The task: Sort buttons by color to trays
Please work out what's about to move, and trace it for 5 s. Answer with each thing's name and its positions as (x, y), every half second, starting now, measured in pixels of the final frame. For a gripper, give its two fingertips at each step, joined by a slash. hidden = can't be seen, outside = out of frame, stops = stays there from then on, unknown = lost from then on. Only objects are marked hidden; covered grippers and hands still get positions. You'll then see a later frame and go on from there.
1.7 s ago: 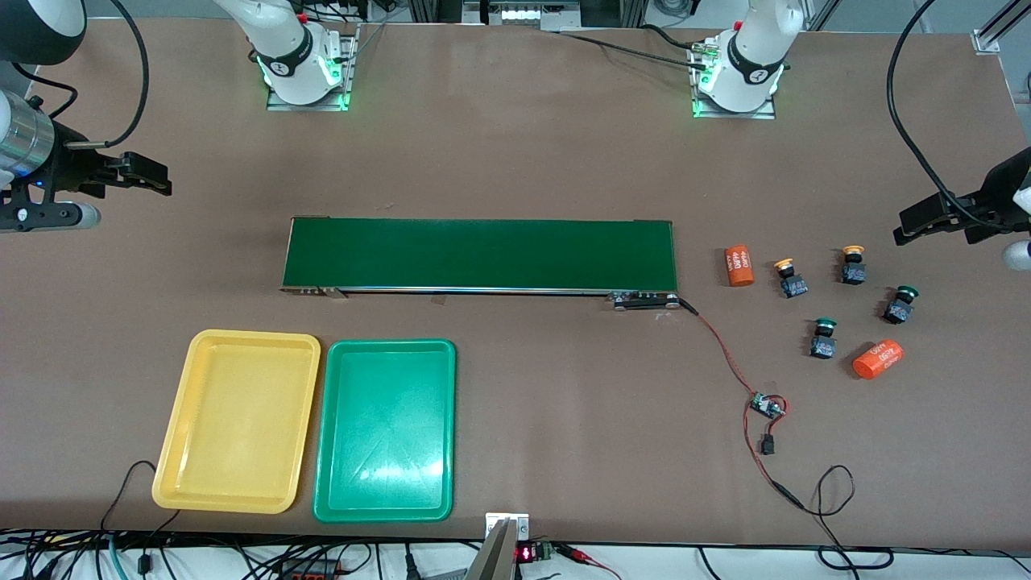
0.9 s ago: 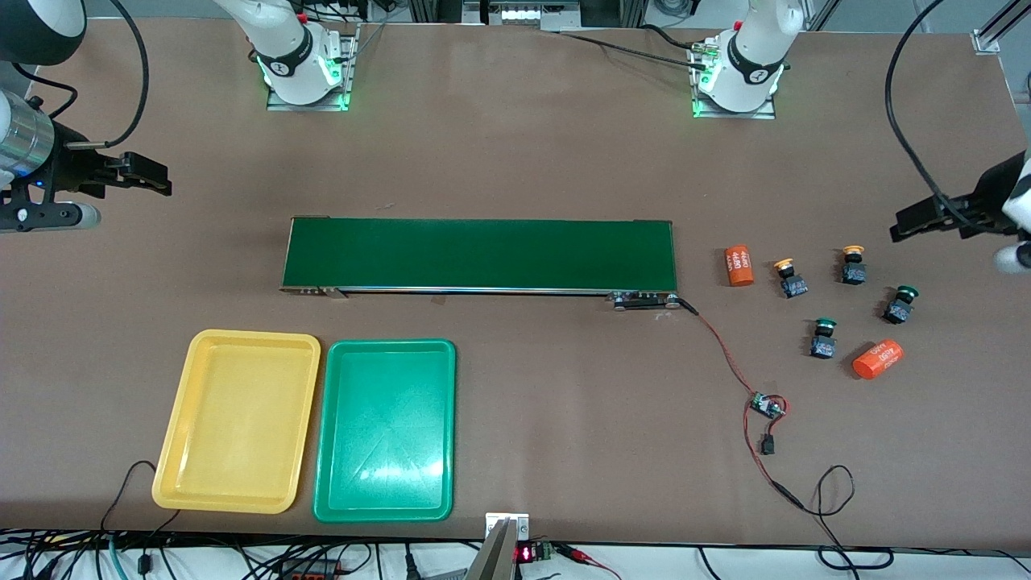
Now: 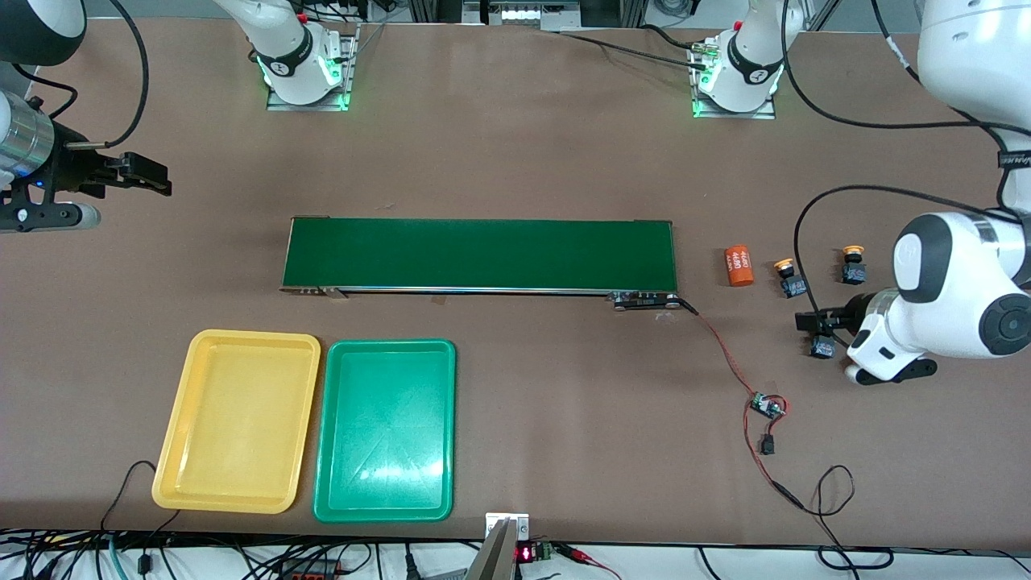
robot's left gripper: (799, 318)/(845, 311) (811, 336)/(855, 342) (803, 334)/(843, 349) (799, 332)/(830, 345) (806, 336)/(822, 345) (729, 289)/(745, 299) (644, 234)/(662, 241) (621, 236)/(638, 242) (618, 242)/(635, 247) (613, 247)/(637, 255) (649, 272)/(694, 282)
robot's right gripper: (105, 193)/(167, 190) (106, 193)/(167, 191) (109, 197)/(169, 195) (102, 214)/(163, 212) (102, 215)/(163, 214) (104, 215)/(165, 213) (105, 215)/(166, 213) (107, 215)/(167, 213) (128, 215)/(187, 212) (238, 217)/(295, 216) (324, 238)/(378, 235)

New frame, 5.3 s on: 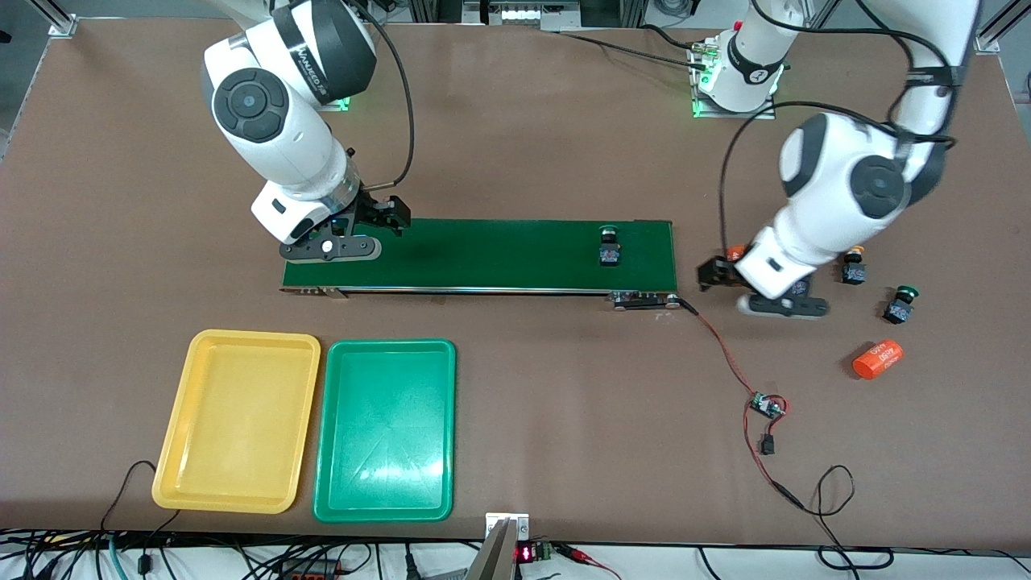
green push button: (609, 246) (599, 246) (591, 246) (580, 246) (569, 246) (559, 246) (548, 246) (538, 246) (528, 246) (520, 246) (513, 246)
yellow push button: (791, 279) (791, 279) (791, 279) (791, 279) (791, 279) (791, 279) (791, 279) (747, 270) (699, 261) (672, 257) (654, 256)
robot's left gripper: (703, 287)/(750, 290) (761, 297)/(807, 293) (778, 299)/(820, 291) (760, 283)/(800, 275) (778, 281)/(818, 272) (780, 285)/(818, 276) (777, 280)/(805, 273) (776, 281)/(793, 278) (710, 270)/(729, 273) (650, 252)/(668, 258) (636, 251)/(653, 257)
robot's right gripper: (343, 235)/(396, 232) (339, 236)/(393, 234) (336, 237)/(389, 236) (363, 249)/(414, 251) (433, 243)/(480, 247) (440, 252)/(487, 256) (449, 247)/(495, 251) (467, 241)/(512, 246) stops

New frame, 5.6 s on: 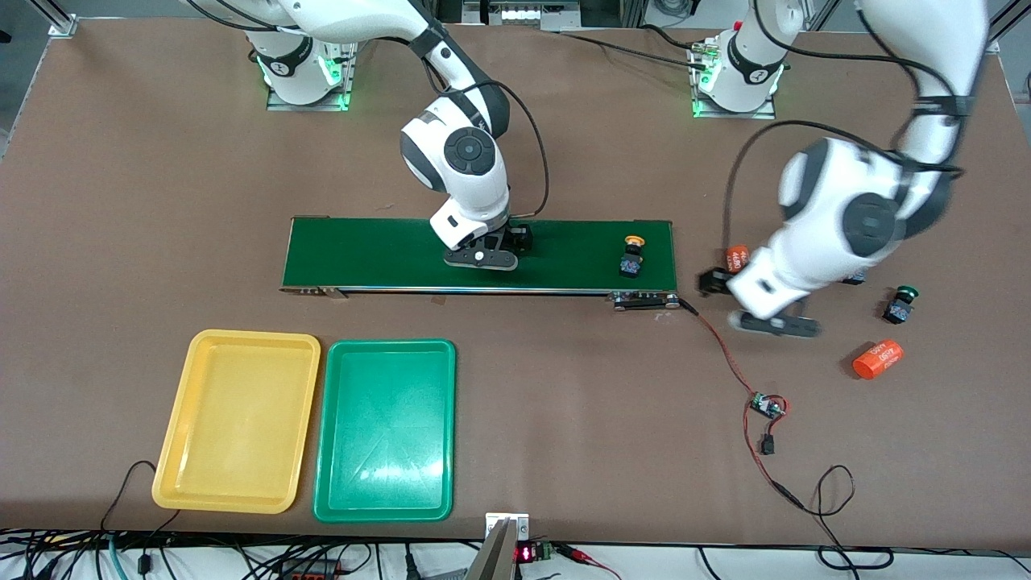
green push button: (504, 245) (499, 244) (495, 242) (478, 243) (412, 255) (314, 286) (257, 328) (307, 365) (343, 377) (345, 384) (345, 387)
yellow push button: (631, 255) (622, 255) (612, 255) (602, 255) (592, 255) (582, 255) (573, 255) (562, 255) (551, 255) (542, 255) (531, 255)
orange cylinder: (739, 266) (739, 266) (739, 266) (739, 266) (733, 271) (704, 273) (656, 260) (636, 248) (636, 250) (632, 250) (622, 245)
robot's left gripper: (698, 290)/(746, 297) (737, 275)/(780, 274) (723, 263)/(762, 262) (723, 256)/(761, 254) (721, 254)/(742, 253) (699, 266)/(721, 269) (654, 232)/(673, 246) (650, 227)/(661, 248) (650, 234)/(655, 256) (648, 232)/(652, 260) (684, 248)/(700, 290)
robot's right gripper: (472, 249)/(515, 253) (465, 244)/(507, 248) (468, 243)/(492, 244) (465, 246)/(483, 247) (396, 260)/(417, 262) (276, 292)/(299, 293) (248, 323)/(270, 324) (301, 362)/(321, 361) (340, 378)/(359, 376) (330, 381)/(357, 379) (327, 382)/(357, 379)

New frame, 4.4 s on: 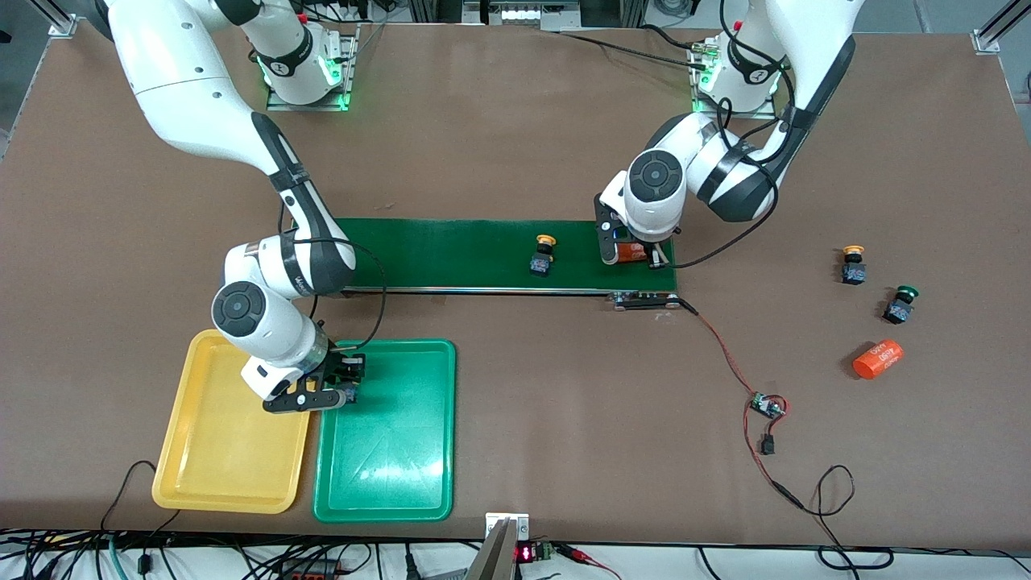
yellow push button: (543, 255) (532, 255) (523, 255) (513, 255) (503, 255) (493, 255) (482, 255) (472, 255) (461, 255) (450, 255) (440, 255)
orange cylinder: (633, 251) (623, 245) (615, 245) (606, 247) (596, 248) (585, 248) (575, 248) (565, 248) (554, 248) (543, 248) (533, 248)
yellow push button: (852, 264) (852, 264) (852, 264) (852, 264) (852, 264) (852, 264) (839, 264) (819, 264) (747, 255) (697, 252) (655, 251)
robot's left gripper: (648, 233)/(652, 258) (674, 243)/(687, 285) (782, 272)/(814, 309) (845, 267)/(885, 292) (848, 245)/(885, 256) (831, 250)/(867, 259) (832, 258)/(851, 263) (826, 262)/(844, 269) (739, 247)/(757, 255) (687, 243)/(705, 249) (642, 246)/(660, 251)
robot's right gripper: (332, 381)/(356, 379) (328, 382)/(357, 379) (311, 365)/(351, 363) (320, 309)/(368, 310) (327, 261)/(374, 266) (387, 232)/(431, 236) (391, 234)/(434, 237) (394, 239)/(437, 243) (397, 242)/(440, 246) (402, 248)/(445, 252) (413, 263)/(453, 267)

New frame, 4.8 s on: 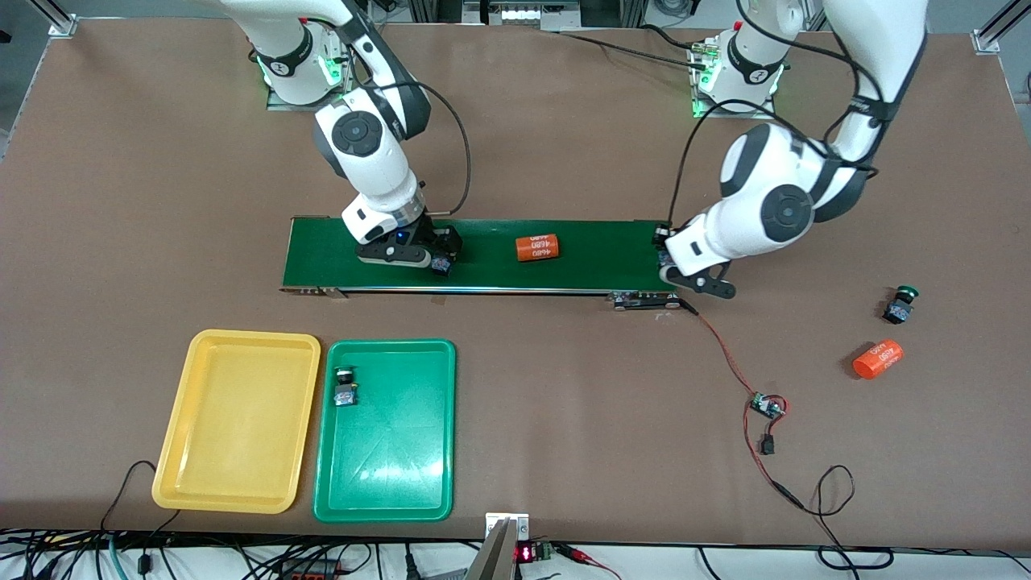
yellow push button: (443, 255) (432, 255) (410, 261) (361, 281) (285, 317) (252, 352) (245, 367) stops
orange cylinder: (536, 248) (527, 248) (517, 248) (507, 248) (498, 248) (487, 248) (477, 248) (468, 248) (458, 248) (449, 248) (439, 248)
yellow push button: (667, 251) (637, 251) (631, 250) (623, 250) (614, 250) (603, 250) (593, 250) (583, 250) (573, 250) (564, 250) (555, 250)
robot's left gripper: (658, 245)/(676, 251) (628, 246)/(645, 251) (622, 245)/(647, 251) (669, 280)/(711, 285) (779, 308)/(825, 320) (846, 306)/(887, 334) (854, 322)/(886, 354) (855, 335)/(884, 370) (849, 334)/(871, 373) (853, 338)/(867, 376) (856, 349)/(864, 371)
robot's right gripper: (408, 257)/(450, 261) (421, 268)/(450, 271) (420, 276)/(438, 278) (329, 301)/(351, 302) (262, 336)/(283, 335) (242, 375)/(262, 372) (232, 388)/(251, 384) (220, 381)/(263, 373) (233, 344)/(273, 342) (246, 324)/(288, 321) (274, 294)/(319, 292)

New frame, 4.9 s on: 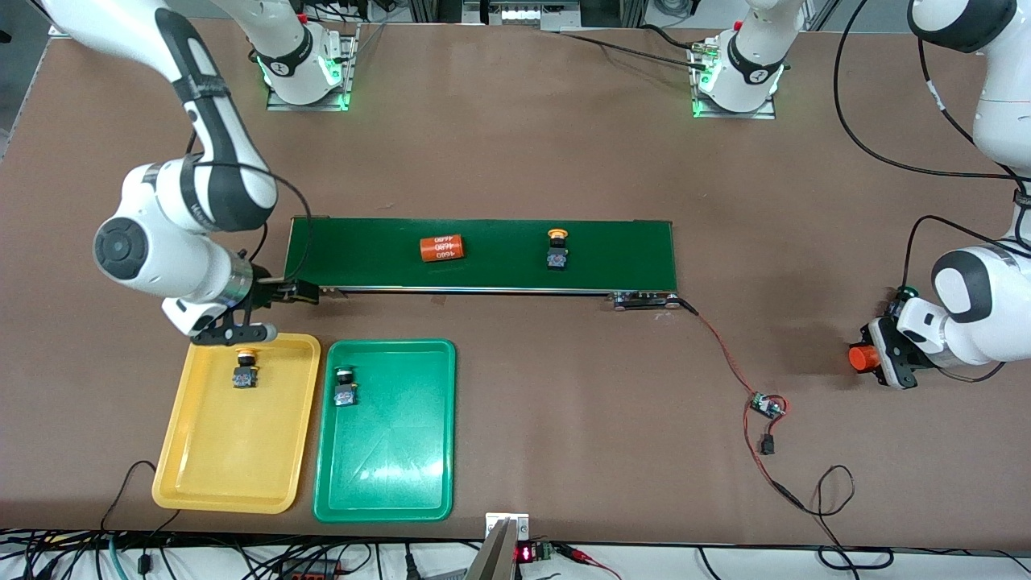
orange cylinder: (441, 248) (432, 248) (423, 248) (414, 248) (406, 248) (396, 248) (387, 248) (375, 248) (365, 248) (355, 247) (344, 246)
yellow push button: (557, 250) (548, 250) (539, 250) (529, 250) (520, 250) (510, 250) (501, 250) (491, 250) (481, 250) (471, 250) (460, 250)
orange cylinder: (872, 356) (858, 348) (795, 318) (722, 287) (650, 256) (632, 249) (626, 248) (620, 251) (611, 255) (600, 254) (590, 251)
robot's left gripper: (855, 348)/(862, 370) (843, 341)/(854, 363) (767, 304)/(775, 327) (681, 261)/(681, 285) (640, 237)/(635, 260) (628, 235)/(623, 257) (623, 234)/(616, 262) (707, 264)/(710, 311) (837, 278)/(862, 317) (860, 282)/(895, 306) (883, 293)/(922, 313)
robot's right gripper: (270, 303)/(314, 300) (298, 265)/(343, 265) (350, 245)/(395, 249) (381, 241)/(425, 245) (381, 242)/(425, 247) (381, 244)/(425, 249) (382, 245)/(426, 250) (392, 241)/(436, 245) (414, 229)/(456, 235) (430, 228)/(471, 235) (433, 233)/(473, 240)

